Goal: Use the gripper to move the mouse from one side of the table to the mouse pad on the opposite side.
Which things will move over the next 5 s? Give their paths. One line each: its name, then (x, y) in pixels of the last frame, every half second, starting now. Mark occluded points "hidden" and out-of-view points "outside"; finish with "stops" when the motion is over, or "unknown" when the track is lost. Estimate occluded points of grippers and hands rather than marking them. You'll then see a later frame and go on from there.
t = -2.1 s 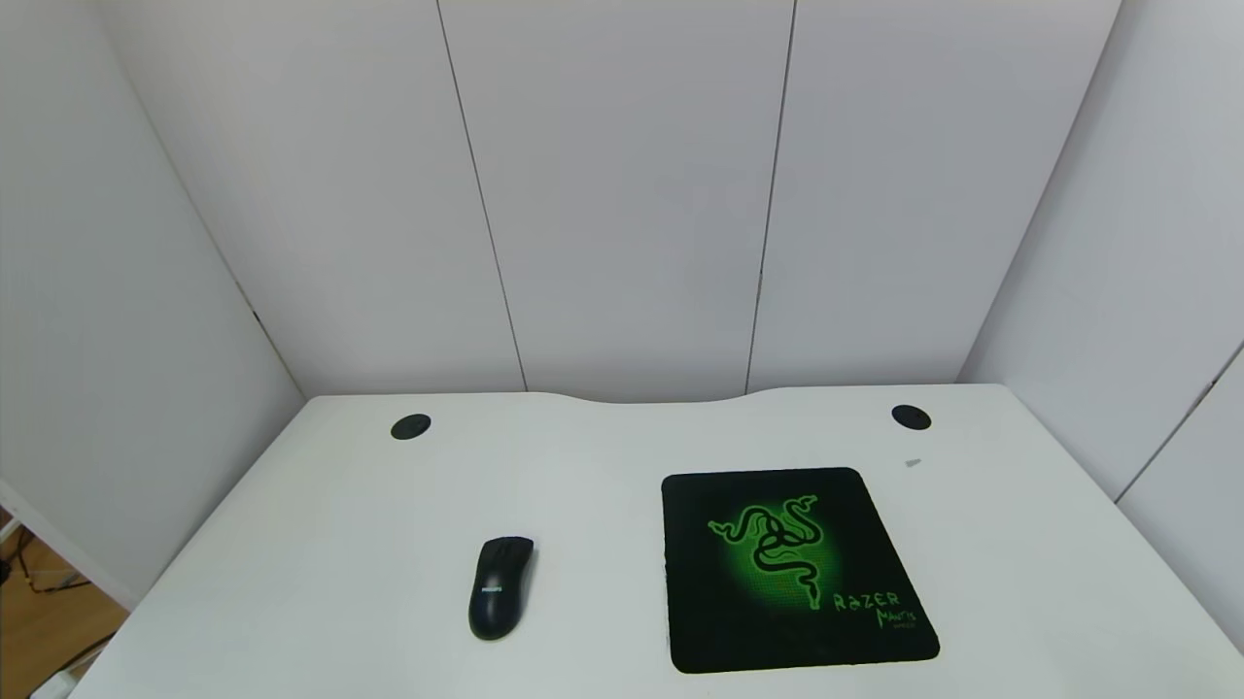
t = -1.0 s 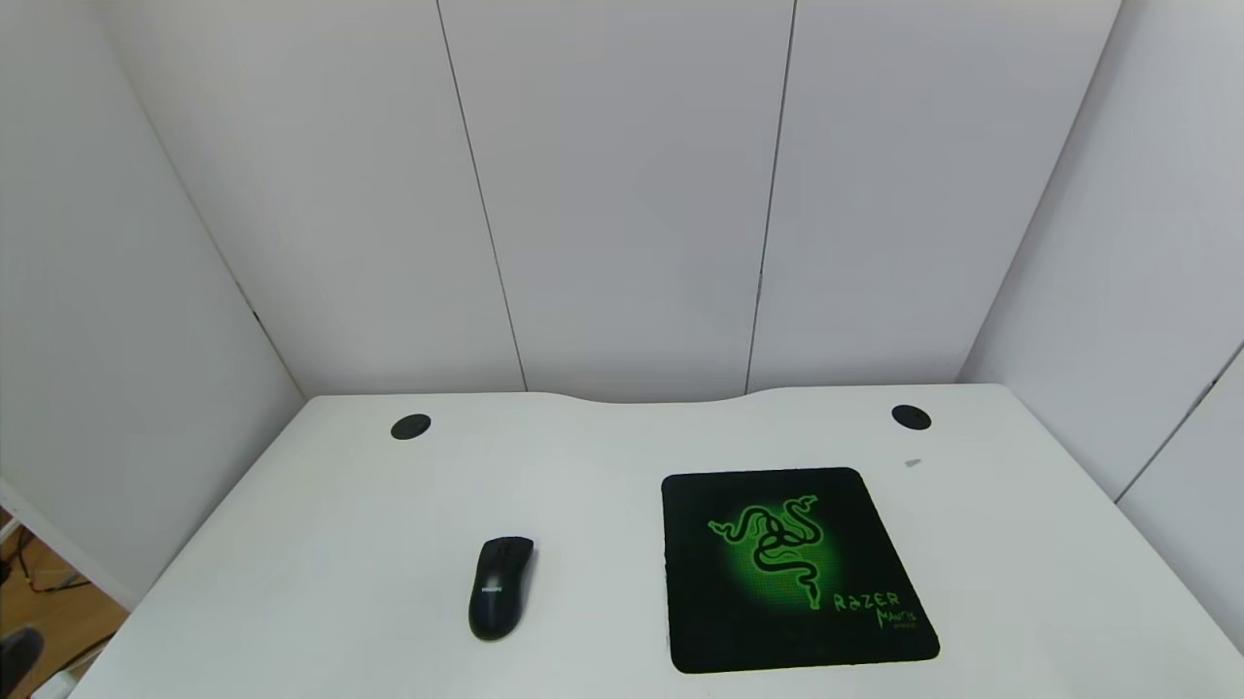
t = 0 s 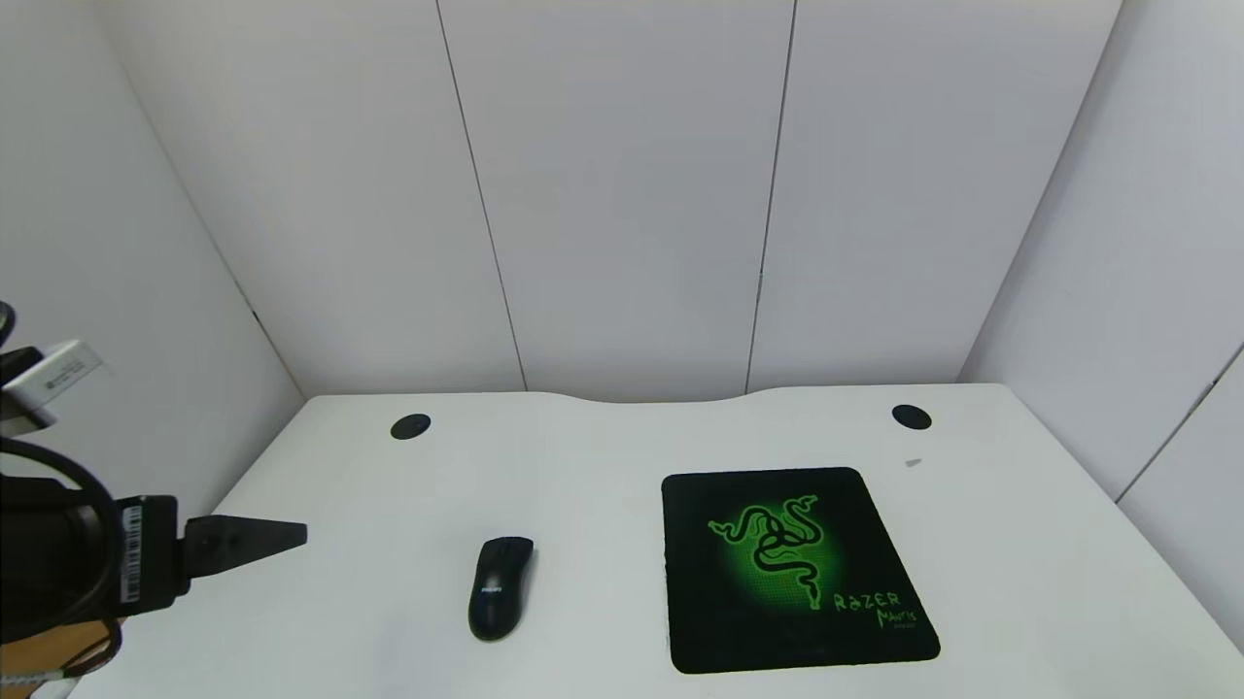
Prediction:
black computer mouse: (501, 588) (501, 588) (501, 588) (501, 588) (501, 588) (495, 588) (493, 586) (492, 578) (518, 562) (559, 542) (599, 522)
robot's left gripper: (201, 534) (341, 520) (427, 536) (469, 562) (480, 573) (480, 577) (483, 574) (479, 565) (493, 543) (520, 523) (589, 506)

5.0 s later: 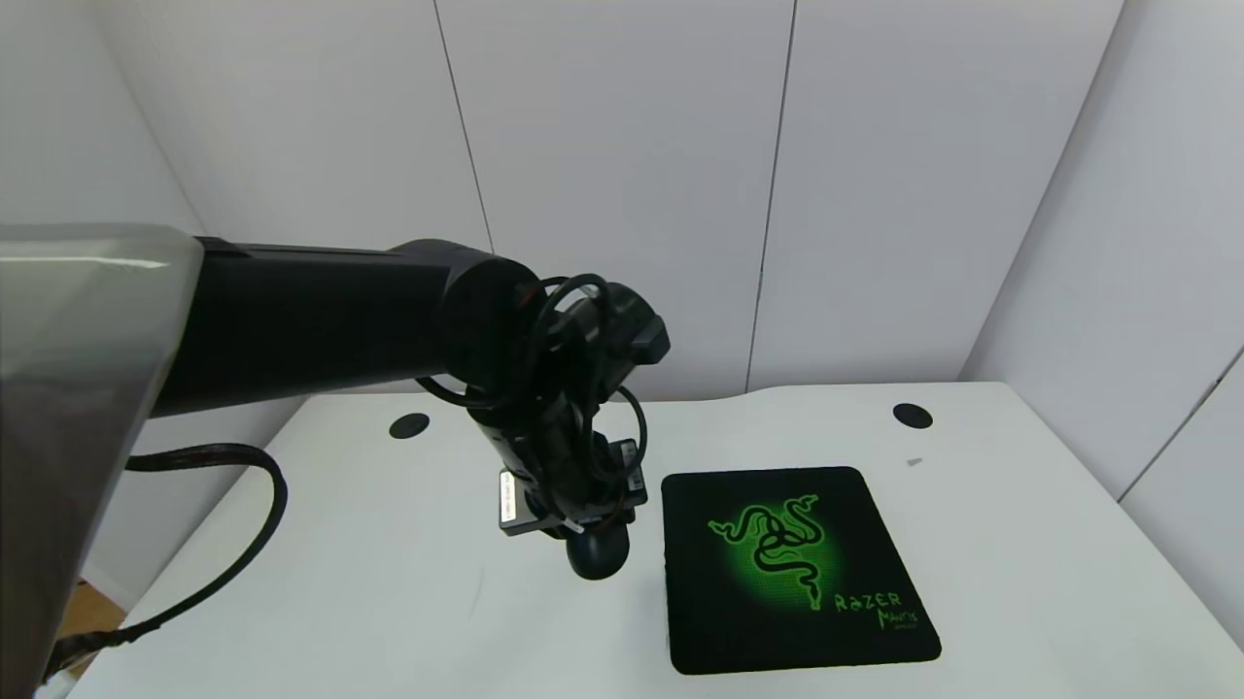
black computer mouse: (599, 522) (653, 528) (689, 557) (706, 565) (719, 570) stops
robot's left gripper: (589, 506) (648, 513) (689, 540) (716, 560) (725, 563) (724, 565) (723, 565) (723, 561) (721, 557) (638, 480) (529, 397)

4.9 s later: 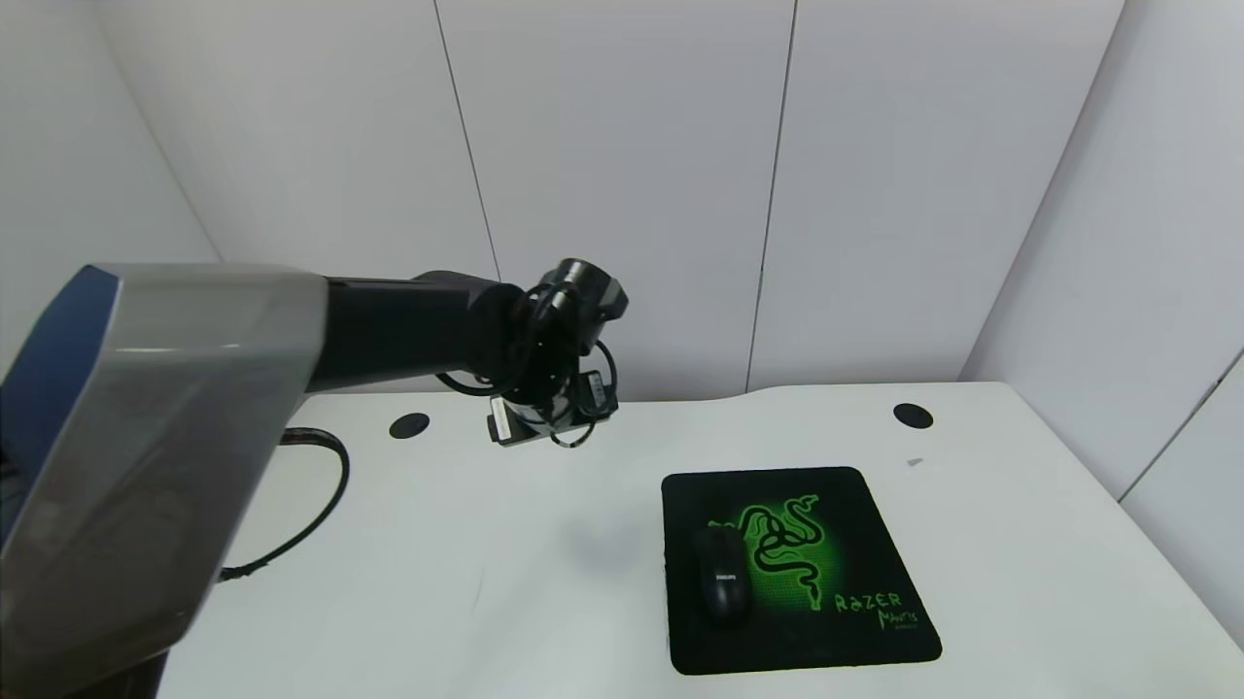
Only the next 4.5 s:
robot's left gripper: (554, 411) (431, 387) (293, 380) (197, 403) (63, 464) outside outside outside outside outside

